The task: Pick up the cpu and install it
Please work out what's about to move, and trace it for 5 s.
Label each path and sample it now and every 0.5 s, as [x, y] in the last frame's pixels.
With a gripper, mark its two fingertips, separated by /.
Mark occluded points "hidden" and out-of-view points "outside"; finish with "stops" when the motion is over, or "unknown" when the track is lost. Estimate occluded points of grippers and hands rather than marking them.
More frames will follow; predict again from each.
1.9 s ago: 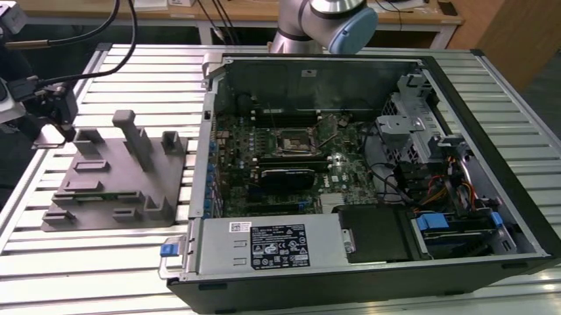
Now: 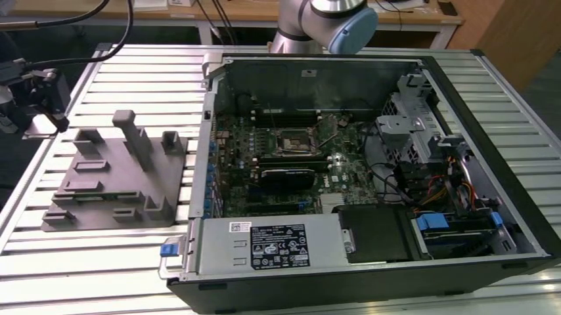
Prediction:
square silver CPU: [40, 126] [38, 123] [36, 120] [33, 118] [31, 115] [28, 112] [26, 110] [24, 107] [22, 105] [19, 102] [17, 99]
gripper: [76, 143]/[47, 144] [74, 141]/[45, 142] [72, 139]/[43, 140] [70, 137]/[41, 138] [69, 135]/[39, 136] [67, 133]/[37, 134] [65, 131]/[35, 132] [64, 128]/[33, 130] [62, 127]/[31, 128] [60, 124]/[29, 125] [58, 122]/[26, 123]

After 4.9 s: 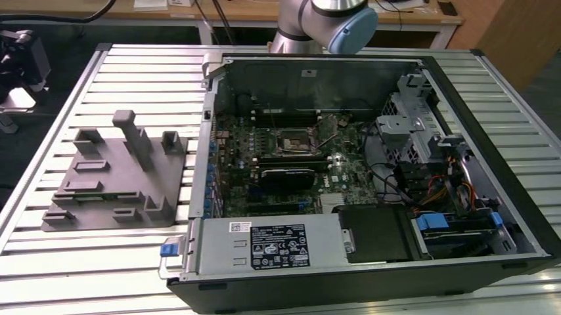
square silver CPU: [18, 100] [15, 96] [12, 93] [9, 89] [7, 85] [5, 81] [3, 77] [1, 73] stops
gripper: [58, 122]/[27, 123] [56, 119]/[24, 120] [53, 116]/[21, 117] [51, 113]/[18, 114] [48, 110]/[15, 111] [45, 107]/[12, 108] [43, 103]/[8, 104] [40, 100]/[5, 101] [39, 99]/[5, 100] [40, 99]/[6, 100] [45, 99]/[10, 100]

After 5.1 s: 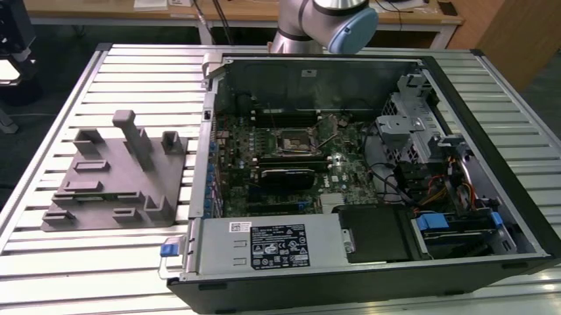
square silver CPU: [3, 72] [10, 72] [18, 72] [26, 72] [34, 72] [43, 72] [52, 72] [60, 72] [68, 72] [77, 72] [86, 72]
gripper: [46, 99]/[12, 100] [52, 99]/[18, 100] [59, 99]/[25, 99] [66, 98]/[32, 99] [74, 98]/[40, 99] [82, 98]/[49, 99] [90, 98]/[56, 98] [97, 97]/[64, 98] [104, 97]/[71, 98] [112, 97]/[78, 98] [120, 97]/[87, 98]

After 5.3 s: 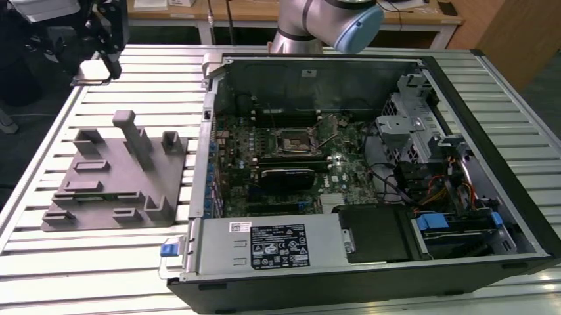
square silver CPU: [92, 72] [102, 72] [110, 71] [119, 71] [129, 71] [138, 71] [147, 71] [157, 71] [167, 72] [177, 72] [187, 72]
gripper: [125, 96]/[92, 97] [133, 96]/[100, 97] [141, 96]/[108, 97] [149, 96]/[116, 97] [157, 96]/[125, 96] [166, 95]/[133, 96] [174, 95]/[142, 96] [183, 95]/[151, 96] [192, 94]/[160, 95] [201, 94]/[169, 95] [210, 94]/[178, 95]

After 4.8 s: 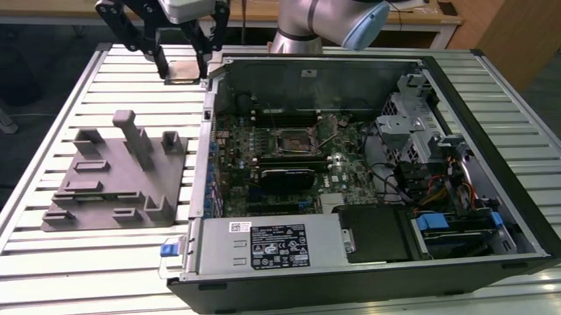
square silver CPU: [183, 72] [193, 72] [202, 72] [211, 72] [220, 71] [229, 71] [236, 71] [245, 71] [253, 71] [262, 71] [271, 71]
gripper: [206, 94]/[175, 95] [215, 94]/[184, 95] [224, 94]/[192, 94] [232, 93]/[200, 94] [240, 93]/[208, 94] [247, 93]/[216, 94] [255, 93]/[224, 93] [262, 92]/[231, 93] [270, 92]/[239, 93] [278, 92]/[247, 93] [286, 92]/[255, 92]

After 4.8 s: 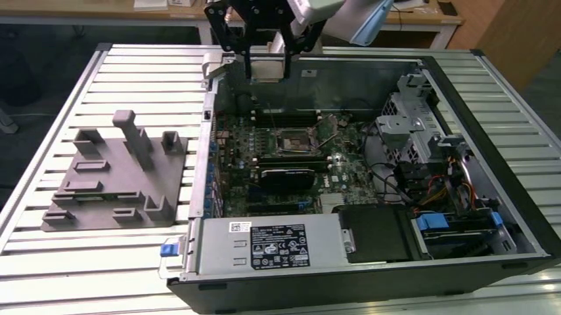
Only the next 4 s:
square silver CPU: [267, 71] [278, 71] [285, 72] [289, 73] [290, 73] [290, 75] [290, 78] [290, 82] [290, 85]
gripper: [282, 92]/[252, 93] [293, 91]/[263, 92] [300, 92]/[270, 92] [303, 92]/[273, 93] [303, 93]/[273, 93] [303, 95]/[273, 95] [303, 98]/[274, 99] [303, 101]/[274, 102] [303, 105]/[274, 105]

